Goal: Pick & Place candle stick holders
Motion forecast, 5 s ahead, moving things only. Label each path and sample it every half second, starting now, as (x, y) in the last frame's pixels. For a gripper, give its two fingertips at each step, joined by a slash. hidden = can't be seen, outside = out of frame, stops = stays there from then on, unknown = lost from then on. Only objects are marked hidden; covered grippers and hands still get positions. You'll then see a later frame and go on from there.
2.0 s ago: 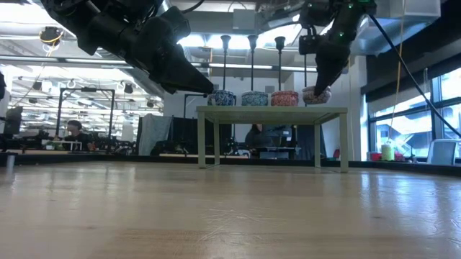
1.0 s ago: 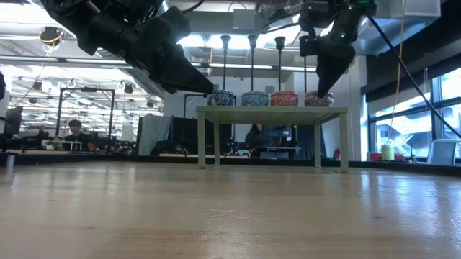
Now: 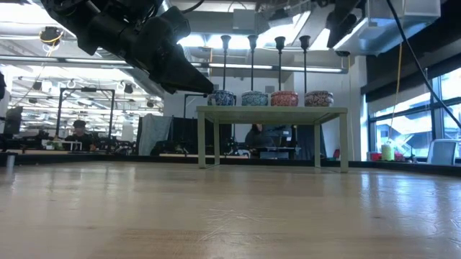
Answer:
robot's left gripper: (212, 91)/(212, 89) (214, 60)/(215, 57) (152, 3)/outside (127, 0)/outside (129, 18)/(129, 15) (127, 9)/(126, 7) (119, 9)/(119, 9) outside (109, 11)/(109, 11) (117, 28)/(116, 28) (116, 32)/(116, 31)
robot's right gripper: (334, 28)/(330, 48) (341, 13)/(332, 38) outside/(353, 10) (367, 26)/(343, 49) (337, 32)/(324, 51) (330, 33)/(321, 49) (326, 40)/(326, 40) (353, 33)/(352, 33) (369, 22)/(369, 22) (357, 52)/(357, 52) (354, 60)/(354, 60)

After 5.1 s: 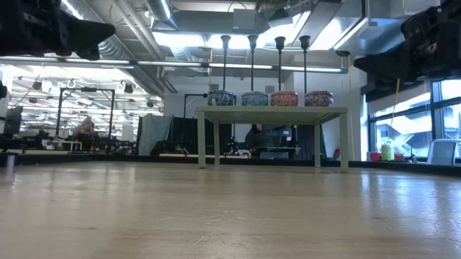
robot's left gripper: (115, 31)/(114, 31) (113, 39)/(113, 39) (108, 33)/(108, 33) (108, 34)/(108, 34) (110, 40)/(109, 40) (109, 48)/(109, 48) stops

